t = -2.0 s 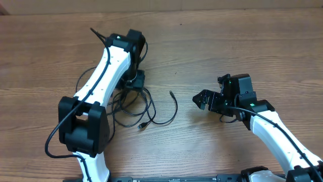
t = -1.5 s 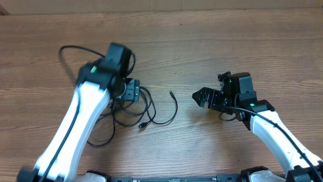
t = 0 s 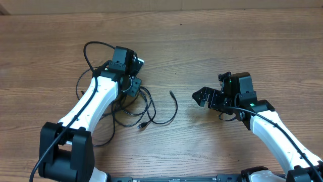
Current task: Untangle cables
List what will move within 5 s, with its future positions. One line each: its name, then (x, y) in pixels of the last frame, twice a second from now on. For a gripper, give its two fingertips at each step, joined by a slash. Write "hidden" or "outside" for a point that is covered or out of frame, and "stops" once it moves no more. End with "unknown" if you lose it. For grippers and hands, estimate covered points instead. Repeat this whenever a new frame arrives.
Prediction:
short black cable: (105, 107) (105, 107) (105, 107) (105, 106) (105, 106) (119, 97) (141, 79) (149, 73) (150, 57) (109, 49) (78, 70)
black cable with silver plugs: (144, 107) (144, 107) (144, 107) (143, 105) (143, 106) (149, 100) (153, 90) (154, 93) (166, 93) (181, 97) (188, 100)
black USB cable with large plug: (132, 106) (132, 106) (132, 106) (131, 105) (130, 105) (140, 93) (154, 84) (158, 88) (173, 90) (198, 89) (203, 90)
robot's left gripper: (125, 82)/(134, 86) (126, 83)/(132, 86) (126, 81)/(132, 84) (128, 86)/(129, 87) (128, 84)/(128, 84) (139, 61)/(139, 61) (155, 53)/(155, 53) (166, 52)/(166, 52) (148, 33)/(148, 33) (60, 29)/(60, 29) (14, 59)/(14, 59)
robot's right gripper: (195, 96)/(213, 101) (195, 96)/(213, 101) (195, 96)/(213, 101) (195, 96)/(213, 101) (190, 96)/(207, 101) (182, 89)/(194, 99) (160, 90)/(172, 102) (162, 69)/(169, 82) (179, 84)/(191, 101) (221, 85)/(229, 106) (224, 90)/(236, 110)

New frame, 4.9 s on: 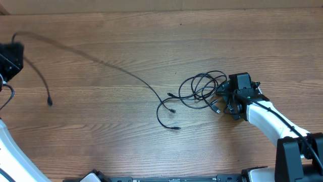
short black cable: (78, 63) (79, 96) (111, 92) (126, 97) (142, 102) (151, 105) (152, 105) (152, 103) (152, 103) (140, 103) (78, 102)
black cable with silver plugs: (188, 100) (188, 100) (188, 100) (188, 100) (188, 100) (188, 100) (188, 100) (188, 100) (188, 100) (186, 100) (176, 97)
black USB cable with large plug: (203, 90) (203, 90) (203, 90) (203, 90) (203, 90) (203, 90) (203, 90) (203, 90) (203, 90) (203, 90) (194, 93)
robot's left gripper: (23, 48)/(23, 48) (7, 80)/(7, 80) (81, 69)/(81, 69) (130, 79)/(130, 79) (146, 88)/(147, 87) (145, 91)/(149, 89) (148, 92)/(148, 92) (146, 87)/(154, 82) (147, 89)/(153, 85) (134, 94)/(134, 94) (68, 94)/(68, 94)

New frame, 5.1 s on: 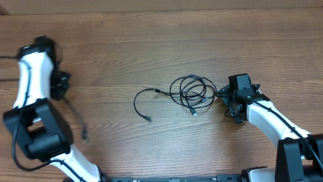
short black cable: (63, 101) (59, 103) (54, 102) (48, 88) (33, 105) (38, 110) (45, 112) (45, 115) stops
robot's left gripper: (57, 99)/(57, 98) (23, 118)/(23, 118) (33, 91)/(33, 91) outside outside outside (32, 94)/(32, 94) (46, 91)/(43, 82) (65, 95)/(66, 69) (118, 81)/(135, 61) (153, 92)/(172, 79)

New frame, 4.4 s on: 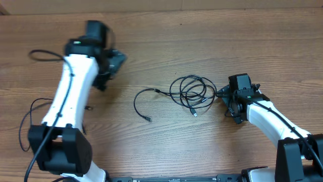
black cable with silver plugs: (174, 97) (174, 97) (174, 97) (174, 97) (174, 97) (173, 97) (167, 94) (168, 93) (173, 94) (184, 99) (185, 104)
black USB cable with large plug: (191, 94) (191, 94) (191, 94) (191, 94) (190, 94) (189, 94) (181, 87) (181, 80) (184, 74) (192, 75) (206, 88)
robot's left gripper: (108, 83)/(122, 62) (148, 88)/(167, 74) (157, 92)/(172, 82) (135, 76)/(159, 66) (114, 83)/(140, 70) (116, 90)/(141, 77) (120, 90)/(144, 77) (135, 88)/(159, 77) (149, 91)/(170, 81) (154, 105)/(165, 100) (151, 101)/(171, 93)
robot's right gripper: (224, 94)/(236, 113) (224, 94)/(237, 113) (227, 94)/(240, 114) (222, 98)/(236, 116) (210, 86)/(225, 89) (208, 89)/(214, 90) (197, 79)/(197, 79) (189, 68)/(189, 68) (189, 63)/(189, 63) (196, 44)/(196, 44) (200, 53)/(204, 57)

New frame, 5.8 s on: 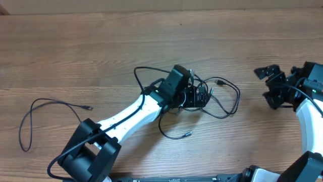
black cable with silver plugs: (186, 107) (186, 107) (186, 107) (189, 104) (191, 101) (194, 98) (195, 98) (197, 102) (195, 102) (193, 102) (192, 102)
black USB cable with large plug: (217, 96) (217, 96) (217, 96) (217, 88) (216, 80) (216, 74) (217, 74) (219, 75) (216, 76) stops
robot's left gripper: (185, 99)/(207, 97) (173, 98)/(194, 95) (165, 106)/(188, 102) (162, 108)/(184, 105) (164, 105)/(186, 102) (164, 105)/(186, 102) (183, 89)/(201, 89) (197, 98)/(212, 104) (192, 95)/(209, 107) (178, 82)/(196, 99) (185, 79)/(198, 91)
robot's right gripper: (255, 72)/(264, 93) (238, 89)/(253, 103) (227, 102)/(234, 108) (226, 103)/(226, 103) (234, 68)/(234, 68) (218, 64)/(218, 64) stops

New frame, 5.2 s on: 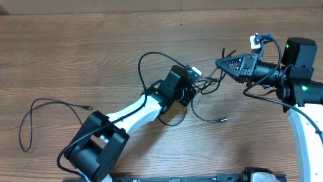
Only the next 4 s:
black cable with silver plugs: (192, 102) (167, 79) (148, 67) (147, 71) (158, 86) (165, 99) (162, 100) (153, 94) (144, 87)
black USB cable with large plug: (216, 75) (214, 74) (199, 70) (190, 72) (189, 80) (188, 90) (187, 92) (187, 89) (188, 86)
robot's left gripper: (190, 86)/(190, 86) (150, 56)/(150, 56) (131, 46)/(131, 46) (136, 47)/(137, 47) (160, 68)/(160, 68) (169, 86)/(169, 86) (170, 91)/(170, 91) (168, 93)/(169, 93) (154, 84)/(154, 84)
robot's right gripper: (217, 63)/(217, 63) (249, 82)/(249, 82) (257, 90)/(260, 92) (246, 85)/(255, 92) (215, 60)/(224, 72) (187, 62)/(196, 72) (165, 76)/(171, 86) (159, 86)/(159, 86) (203, 69)/(203, 69)

